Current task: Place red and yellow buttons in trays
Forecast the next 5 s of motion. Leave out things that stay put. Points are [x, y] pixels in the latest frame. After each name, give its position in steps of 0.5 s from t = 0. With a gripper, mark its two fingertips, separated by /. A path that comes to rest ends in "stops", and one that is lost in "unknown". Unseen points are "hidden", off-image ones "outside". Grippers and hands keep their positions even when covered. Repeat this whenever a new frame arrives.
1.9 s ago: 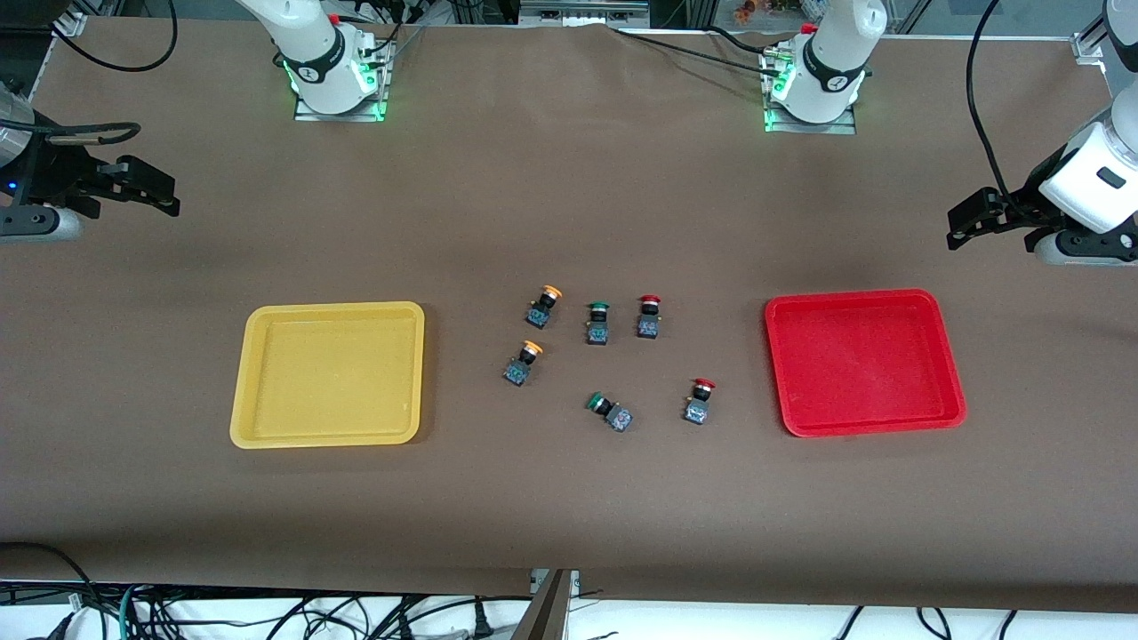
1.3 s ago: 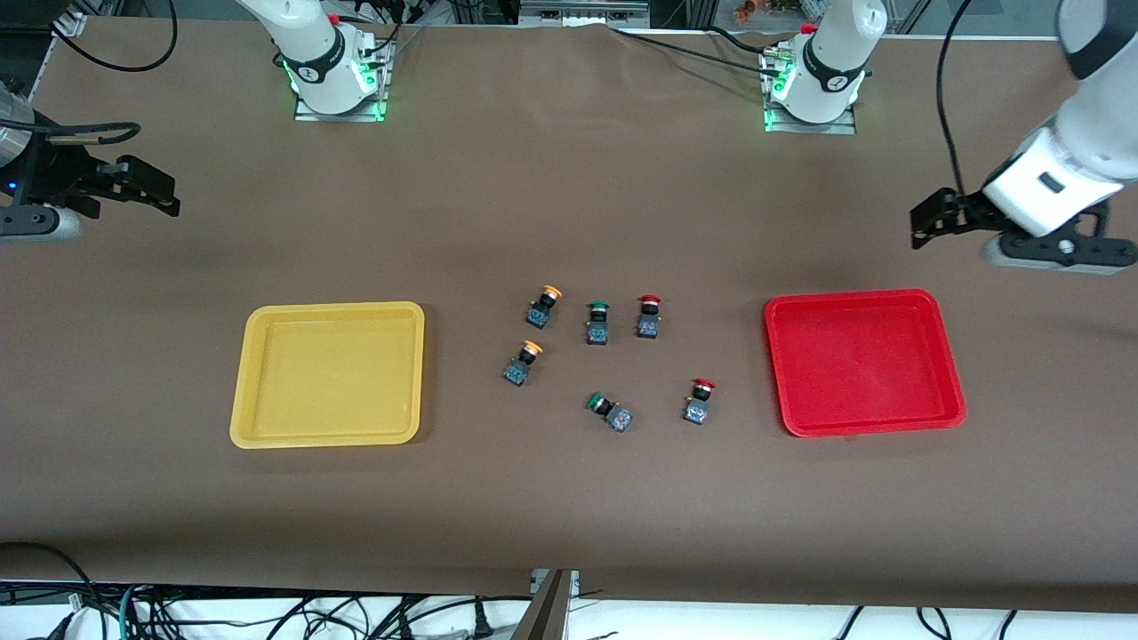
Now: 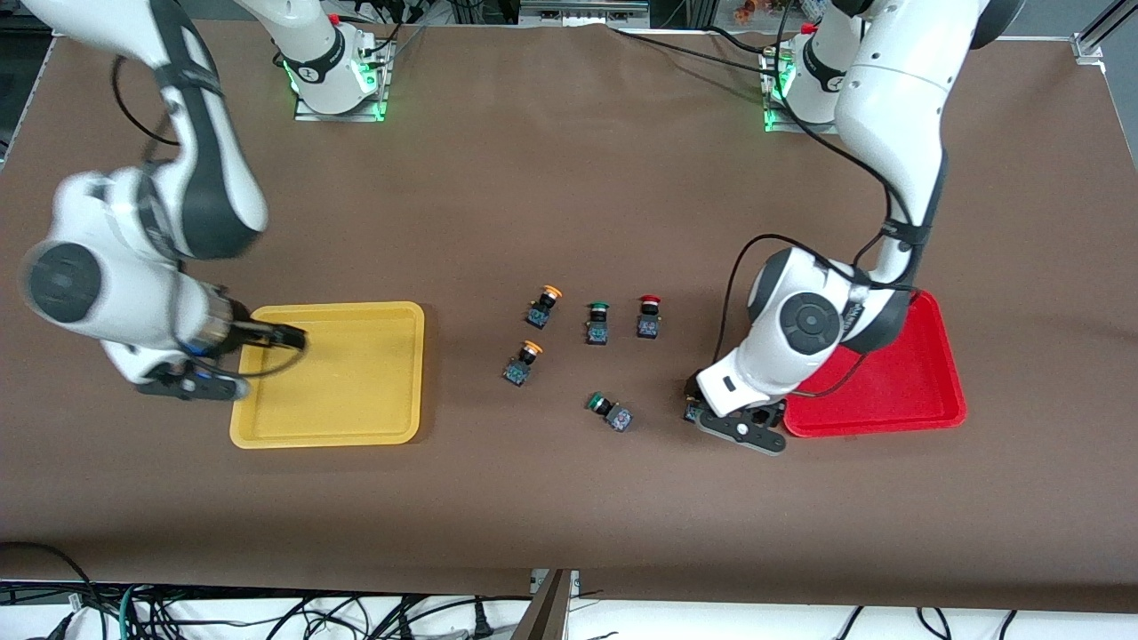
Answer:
yellow push button: [521, 363] [521, 363] [523, 364] [525, 365] [523, 370] [454, 381] [342, 384] [287, 380] stops
red push button: [699, 402] hidden hidden hidden hidden hidden hidden hidden hidden [811, 354] [811, 354]
robot's left gripper: [700, 404]/[749, 421] [680, 394]/[725, 411] [678, 394]/[717, 410] [690, 399]/[711, 407] [765, 343]/[788, 353] [825, 341]/[846, 353] [800, 345]/[821, 357] [799, 328]/[843, 353] [681, 305]/[731, 316] [631, 323]/[677, 330] [629, 320]/[673, 328]
robot's right gripper: [237, 337]/[293, 342] [383, 360]/[431, 376] [477, 357]/[519, 378] [495, 371]/[535, 392] [512, 376]/[531, 385] [434, 396]/[454, 403] [315, 400]/[338, 402] [267, 396]/[289, 397] [268, 394]/[291, 394] [298, 392]/[346, 396] [421, 353]/[466, 369]

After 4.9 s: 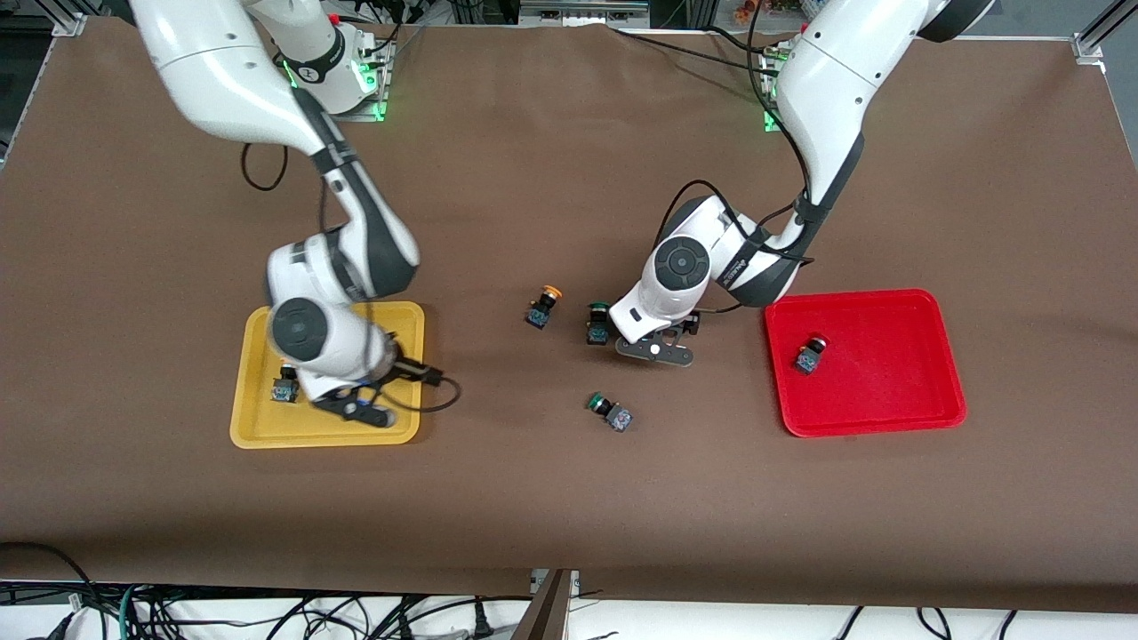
yellow push button: [542, 306] [543, 306] [545, 308] [531, 317] [440, 360] [363, 373] stops
robot's left gripper: [629, 321]/[674, 329] [641, 323]/[662, 328] [697, 313]/[718, 319] [809, 327]/[831, 339] [892, 371]/[912, 385] [872, 381]/[890, 395] [873, 374]/[910, 402] [890, 326]/[942, 359] [923, 284]/[988, 316] [946, 249]/[1019, 258] [964, 233]/[1038, 237]
robot's right gripper: [384, 364]/[430, 378] [487, 331]/[529, 348] [520, 309]/[559, 325] [528, 320]/[545, 328] [426, 373]/[447, 377] [351, 383]/[371, 385] [329, 389]/[375, 392] [240, 374]/[299, 370] [177, 320]/[244, 312] [124, 240]/[196, 232] [94, 206]/[170, 200]

